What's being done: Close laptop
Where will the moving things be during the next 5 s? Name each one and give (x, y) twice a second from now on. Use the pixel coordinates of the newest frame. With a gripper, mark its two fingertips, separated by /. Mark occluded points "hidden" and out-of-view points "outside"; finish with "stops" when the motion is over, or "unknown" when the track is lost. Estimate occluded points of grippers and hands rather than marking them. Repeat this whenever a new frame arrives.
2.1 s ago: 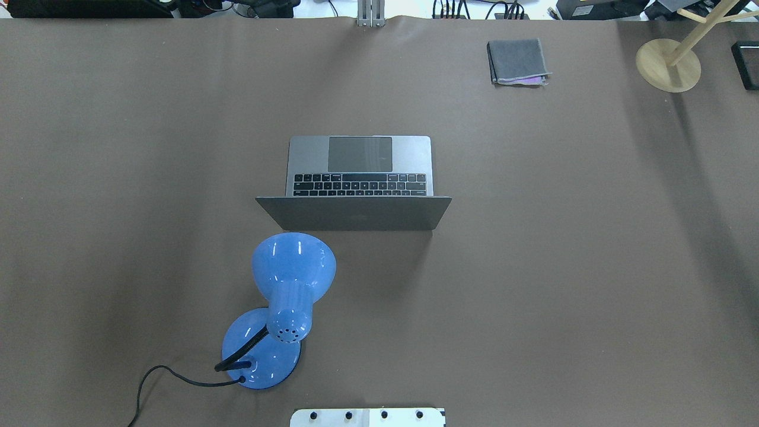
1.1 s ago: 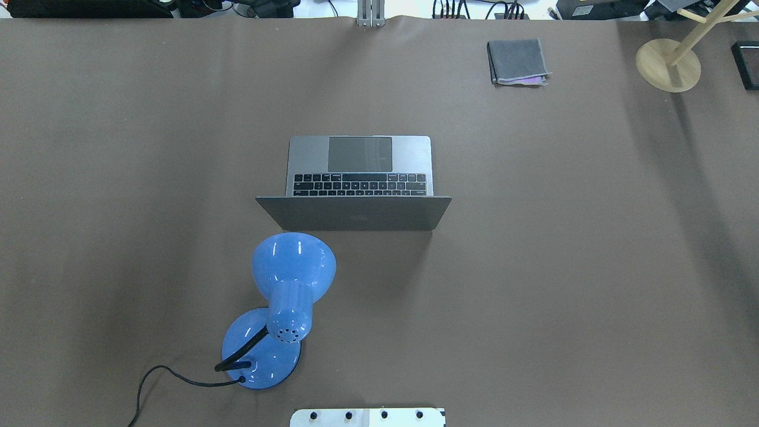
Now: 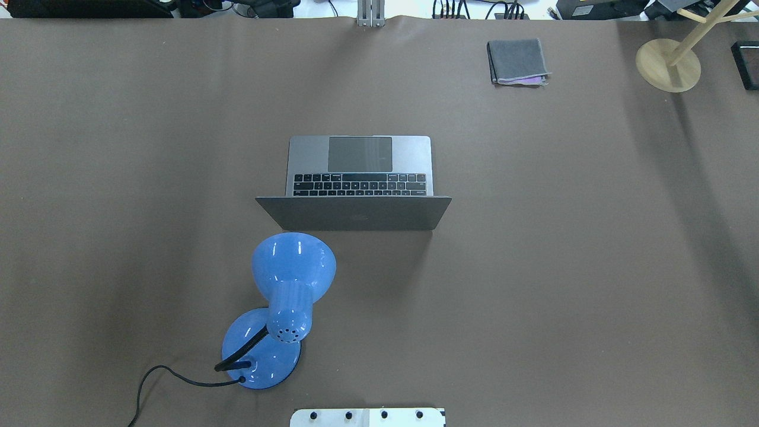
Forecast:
robot's left gripper: outside outside outside outside outside outside/(5, 81) (72, 107)/(121, 92) (136, 136)/(186, 118) (218, 170)/(241, 161) (260, 191)/(260, 191) (273, 216)/(273, 216)
robot's right gripper: outside outside outside outside outside (680, 83)/(722, 80) (627, 96)/(669, 95) (559, 118)/(602, 124) (519, 162)/(539, 166) (493, 206)/(493, 206) (463, 235)/(463, 235)

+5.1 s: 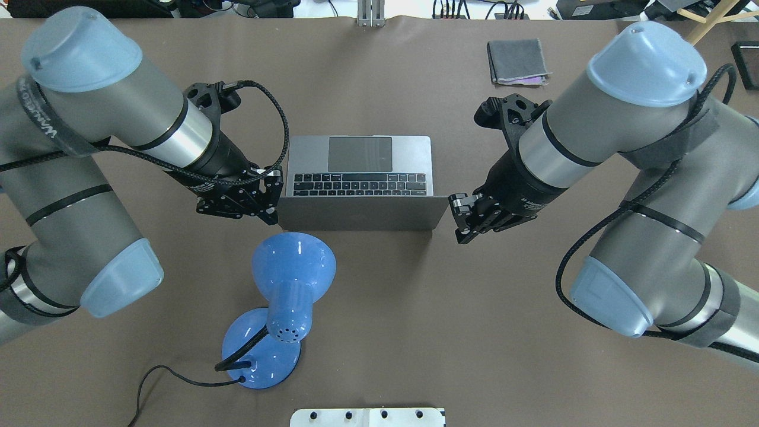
robot's left gripper: (274, 219)/(274, 219) (280, 232)/(280, 232) (279, 230)/(279, 230) (285, 228)/(285, 228) (301, 218)/(301, 218) (305, 193)/(305, 193) (305, 170)/(305, 170) (308, 156)/(308, 156) stops
robot's right gripper: (461, 237)/(461, 237) (448, 242)/(448, 242) (436, 233)/(436, 233) (426, 222)/(426, 222) (426, 205)/(426, 205) (422, 182)/(422, 182) (415, 171)/(415, 171) (399, 155)/(399, 155) (395, 143)/(395, 143) (398, 145)/(398, 145) (393, 140)/(393, 140)

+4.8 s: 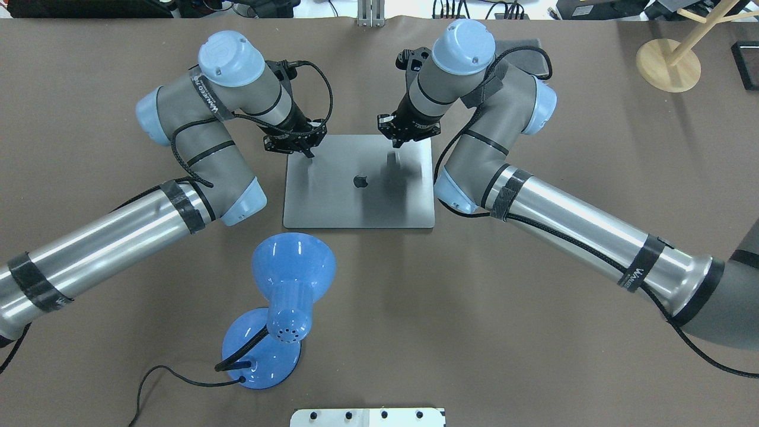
robot's left gripper: (311, 154)/(311, 154) (311, 155)/(311, 155) (312, 157)/(312, 157) (316, 138)/(316, 137) (276, 123)/(291, 116) (127, 67)/(167, 48) outside outside outside stops
robot's right gripper: (396, 144)/(396, 144) (393, 136)/(393, 136) (396, 128)/(396, 128) (417, 104)/(417, 104) (492, 82)/(516, 89) (602, 69)/(646, 68) (716, 104)/outside outside stops

